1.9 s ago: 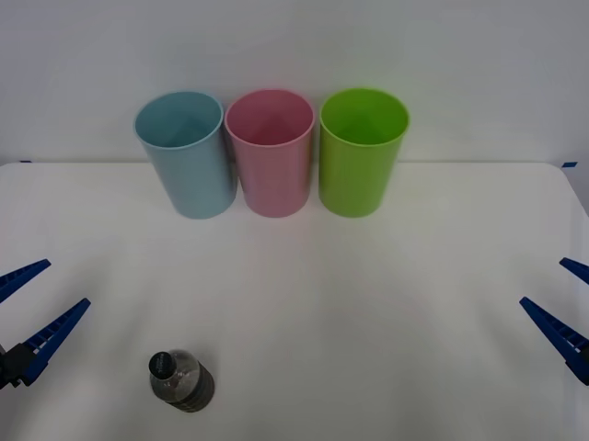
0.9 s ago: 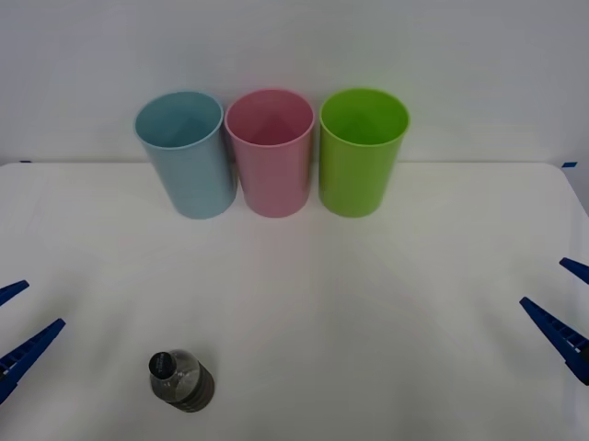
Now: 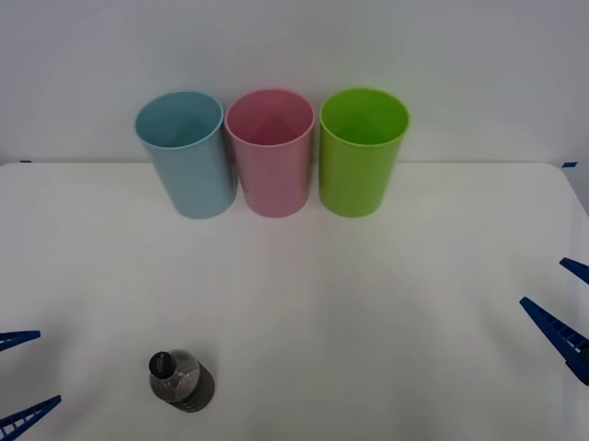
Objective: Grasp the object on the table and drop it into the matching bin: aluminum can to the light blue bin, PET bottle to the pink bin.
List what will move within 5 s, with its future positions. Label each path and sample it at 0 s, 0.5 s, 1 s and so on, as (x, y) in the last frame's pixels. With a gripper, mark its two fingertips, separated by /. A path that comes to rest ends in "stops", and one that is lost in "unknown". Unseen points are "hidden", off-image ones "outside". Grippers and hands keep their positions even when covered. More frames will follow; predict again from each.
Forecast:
PET bottle with dark drink: (182, 380) (182, 380) (182, 380) (182, 380) (182, 380) (182, 380) (178, 377) (171, 371) (164, 365) (133, 348) (95, 307)
robot's left gripper: (55, 394)/(35, 336) (84, 425)/(75, 357) (118, 431)/(111, 367) (140, 431)/(129, 367) (164, 425)/(148, 364) (193, 413)/(172, 355) (206, 405)/(184, 349) (200, 384)/(191, 360) (192, 371)/(187, 360) (160, 354)/(155, 344) (108, 316)/(102, 307)

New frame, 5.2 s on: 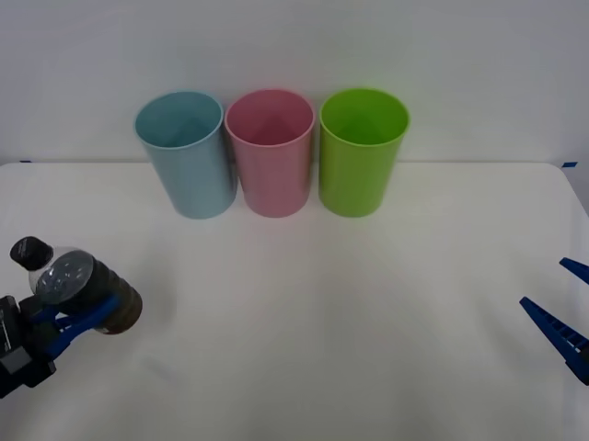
PET bottle with dark drink: (81, 287) (101, 212) (126, 136) (170, 85) (221, 51) (244, 34) (253, 28) (260, 82) (268, 154) (271, 159) (274, 163)
robot's left gripper: (110, 291)/(104, 283) (127, 216)/(120, 209) (156, 142)/(147, 137) (200, 90)/(189, 86) (242, 55)/(232, 52) (264, 36)/(253, 33) (272, 32)/(261, 29) (282, 33)/(248, 26) (291, 36)/(238, 26) (262, 51)/(212, 41) (206, 83)/(160, 70)

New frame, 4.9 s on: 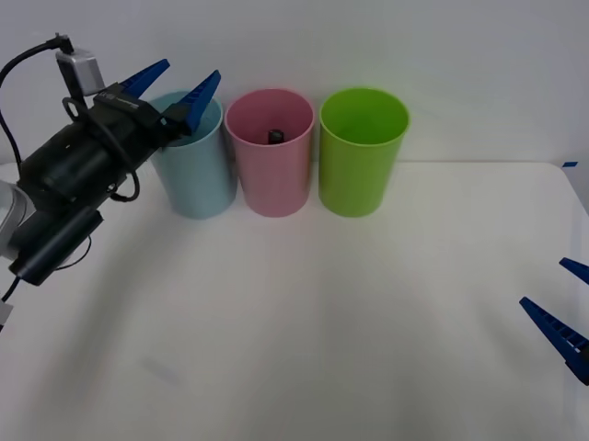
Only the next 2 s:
robot's left gripper: (214, 76)/(167, 65) (159, 132)/(116, 112) (110, 203)/(68, 173) (80, 274)/(42, 233) (52, 324)/(13, 280)

